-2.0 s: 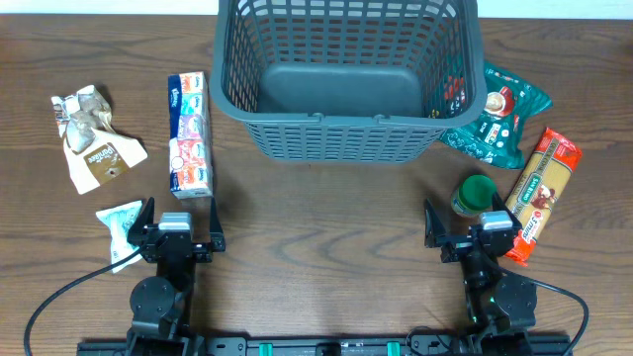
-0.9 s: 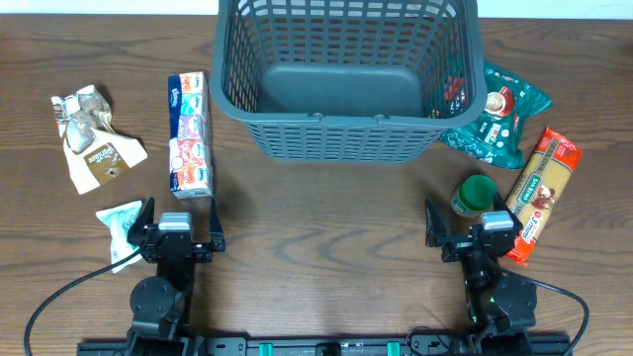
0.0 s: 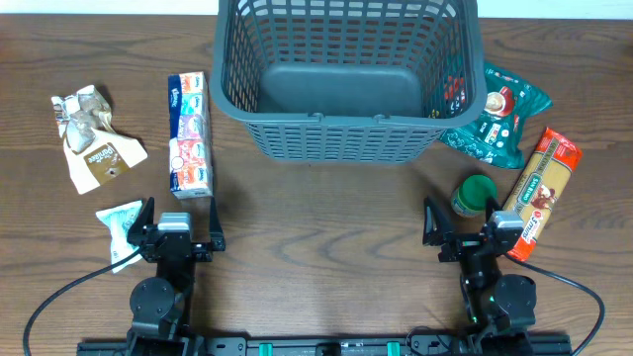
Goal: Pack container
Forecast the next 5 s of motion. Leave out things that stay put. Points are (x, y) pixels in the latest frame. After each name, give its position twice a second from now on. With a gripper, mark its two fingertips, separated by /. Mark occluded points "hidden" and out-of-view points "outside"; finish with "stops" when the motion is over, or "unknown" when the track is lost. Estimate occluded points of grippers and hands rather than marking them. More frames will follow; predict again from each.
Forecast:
grey plastic basket: (348, 77) (348, 77) (348, 77) (348, 77) (348, 77) (348, 77) (347, 77) (341, 77) (335, 77) (329, 77) (324, 77)
robot's right gripper: (434, 200)/(481, 199) (464, 172)/(518, 180) (486, 72)/(546, 79) (553, 44)/(572, 51) (534, 56)/(534, 56) (502, 50)/(502, 50) (477, 42)/(477, 42) (470, 42)/(470, 42) (464, 39)/(464, 39) (461, 38)/(461, 38) (459, 38)/(459, 38)

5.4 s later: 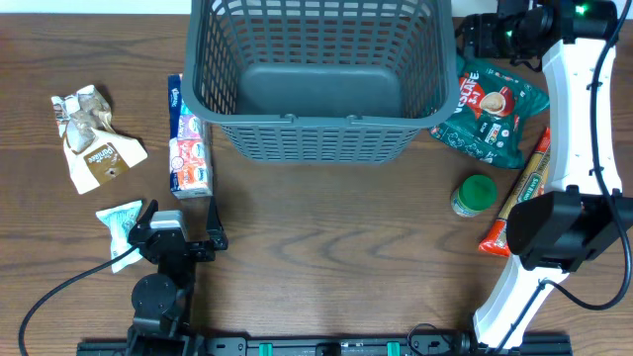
green Nescafe coffee bag: (490, 111) (490, 111) (490, 111) (488, 110) (478, 106) (477, 107) (483, 109) stops
robot's right gripper: (454, 41)/(496, 42) (513, 2)/(567, 26) (547, 52)/(589, 89) (477, 104)/(512, 128) (471, 97)/(502, 118) (476, 102)/(508, 125) (489, 108)/(519, 133) (497, 114)/(507, 121) (499, 114)/(503, 118) stops

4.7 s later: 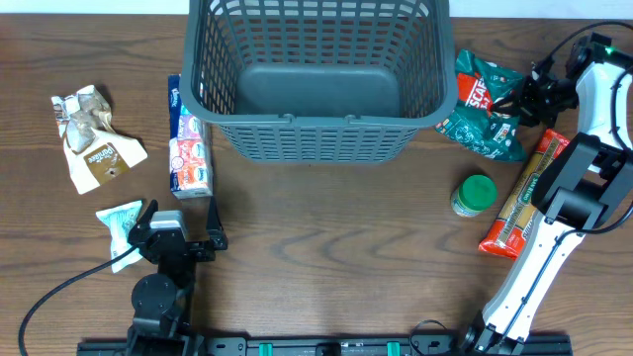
green Nescafe coffee bag: (485, 107) (482, 106) (482, 108) (498, 102) (528, 53) (518, 11) (467, 27) (409, 56) (350, 85) (338, 90) (338, 90)
robot's right gripper: (499, 115)/(502, 118) (496, 114)/(500, 117) (500, 114)/(504, 117) (520, 105)/(524, 107) (559, 42)/(564, 44) outside (377, 3)/outside (349, 71)/(352, 68) (338, 82)/(360, 64) outside (545, 63)/(603, 96)

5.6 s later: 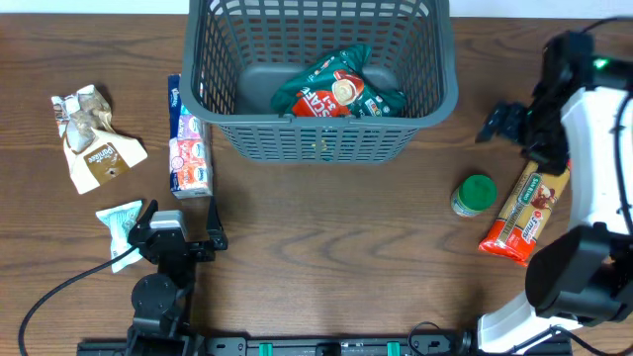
green-lidded jar: (474, 196) (474, 196) hidden hidden hidden (381, 35) (381, 72) stops
robot's right gripper: (482, 144)/(530, 169) (451, 188)/(493, 210) (457, 196)/(481, 210) (481, 123)/(508, 137) (432, 18)/(468, 5) (362, 52)/(387, 32) (351, 79)/(389, 51) outside (622, 89)/outside (566, 150)/(606, 189) (517, 182)/(553, 213)

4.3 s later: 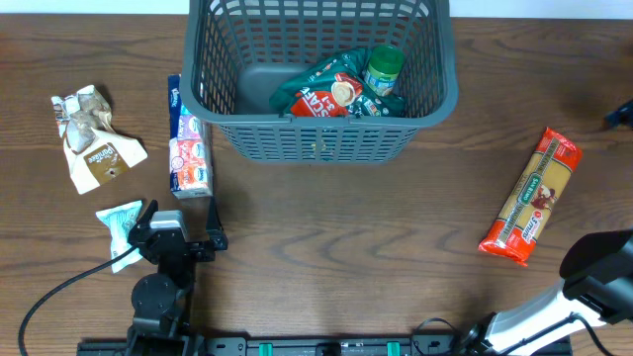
orange spaghetti packet: (531, 196) (531, 195) (532, 193) (501, 145) (450, 67) (381, 27) (315, 82) (308, 112) stops
robot's left gripper: (156, 203)/(210, 199) (156, 203)/(210, 199) (156, 203)/(210, 199) (156, 203)/(210, 199) (156, 203)/(210, 199) (156, 203)/(210, 199) (156, 203)/(210, 199) (157, 203)/(210, 199) (112, 201)/(175, 186) (103, 144)/(159, 126) (126, 147)/(174, 136)
robot's right gripper: (610, 134)/outside (526, 172)/(563, 205) (523, 191)/(545, 208) (527, 180)/(528, 181) outside (357, 1)/(358, 0) (310, 79)/(311, 78) (309, 112)/(324, 67) (391, 9)/outside (519, 25)/(580, 24) (526, 31)/(585, 32)

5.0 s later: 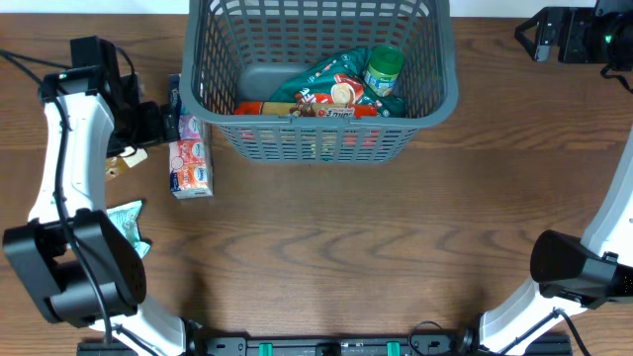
multicoloured tissue multipack: (190, 135) (190, 135) (190, 135) (169, 112) (148, 89) (157, 66) (209, 51) (249, 68) (289, 85) (297, 88) (297, 88)
robot's left gripper: (126, 147)/(174, 136) (140, 123)/(186, 119) (166, 141)/(207, 138) (180, 151)/(201, 149) (182, 150)/(191, 148) (96, 60)/(110, 58) (236, 23)/(246, 35) (306, 52)/(310, 68) (278, 48)/(296, 93) outside/(212, 21) outside/(63, 75)
robot's right gripper: (526, 31)/(585, 32) (522, 39)/(581, 41) (522, 39)/(581, 41) (521, 44)/(579, 46) (520, 46)/(579, 47) (520, 46)/(579, 47) (520, 46)/(578, 47) (519, 50)/(577, 51) stops

